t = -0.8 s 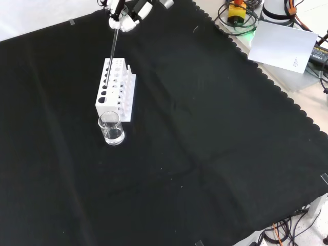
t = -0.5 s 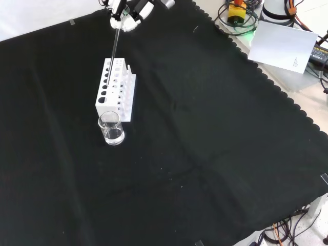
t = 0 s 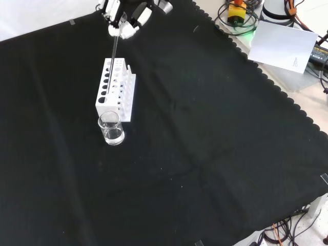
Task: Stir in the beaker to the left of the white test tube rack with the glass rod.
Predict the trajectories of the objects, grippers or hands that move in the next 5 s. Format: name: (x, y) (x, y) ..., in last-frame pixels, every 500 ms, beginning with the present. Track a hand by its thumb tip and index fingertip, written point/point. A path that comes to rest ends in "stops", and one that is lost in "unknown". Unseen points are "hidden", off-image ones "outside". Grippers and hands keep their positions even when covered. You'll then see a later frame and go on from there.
glass stirring rod: (114, 57) (114, 72) (113, 81) (105, 89) (104, 91) (107, 99) (106, 98) (117, 101) (111, 109) (102, 99) (107, 100)
white five-fingered robot hand: (121, 33)/(114, 32) (120, 46)/(113, 45) (119, 56)/(111, 55) (110, 63)/(102, 64) (108, 66)/(100, 67) (110, 77)/(102, 79) (109, 76)/(101, 78) (122, 83)/(114, 85) (116, 88)/(108, 90) (105, 80)/(96, 83) (110, 79)/(102, 81)

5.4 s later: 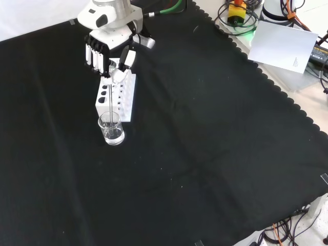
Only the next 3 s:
glass stirring rod: (111, 101) (102, 97) (111, 97) (117, 99) (109, 102) (106, 97) (110, 93)
white five-fingered robot hand: (115, 78)/(107, 80) (105, 77)/(97, 78) (115, 76)/(107, 78) (121, 77)/(114, 79) (113, 80)/(106, 82) (109, 76)/(101, 78) (114, 70)/(106, 72)

